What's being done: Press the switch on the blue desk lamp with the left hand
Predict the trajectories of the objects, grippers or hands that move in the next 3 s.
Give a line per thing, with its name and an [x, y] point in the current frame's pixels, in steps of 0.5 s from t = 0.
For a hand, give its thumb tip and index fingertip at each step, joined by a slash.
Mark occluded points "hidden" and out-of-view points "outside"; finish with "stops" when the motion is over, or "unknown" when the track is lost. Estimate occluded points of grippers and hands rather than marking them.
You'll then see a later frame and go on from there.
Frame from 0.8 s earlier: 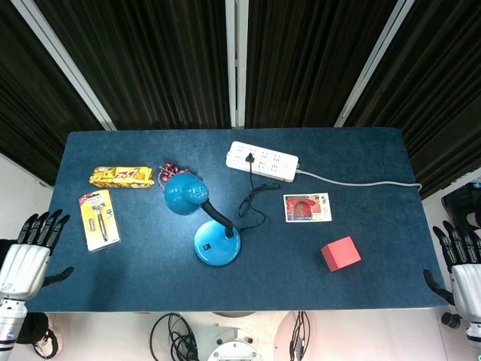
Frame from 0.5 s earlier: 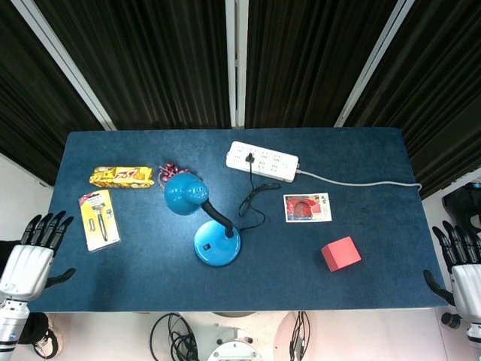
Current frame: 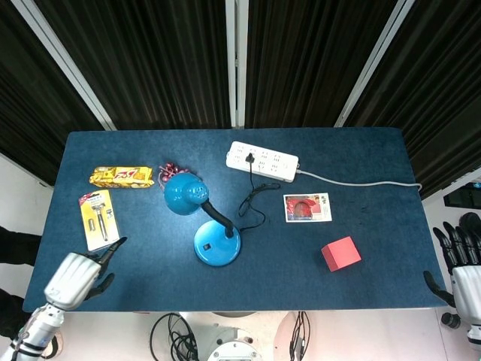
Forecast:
left robot hand: [113, 275]/[125, 238] [159, 279]/[179, 249] [181, 279]/[206, 249] [184, 275]/[209, 246] [184, 274]/[209, 246] [185, 274]/[209, 246] [172, 269]/[196, 235]
right robot hand: [425, 272]/[434, 229] [430, 272]/[441, 228] [435, 272]/[448, 228] [438, 272]/[453, 228] stops

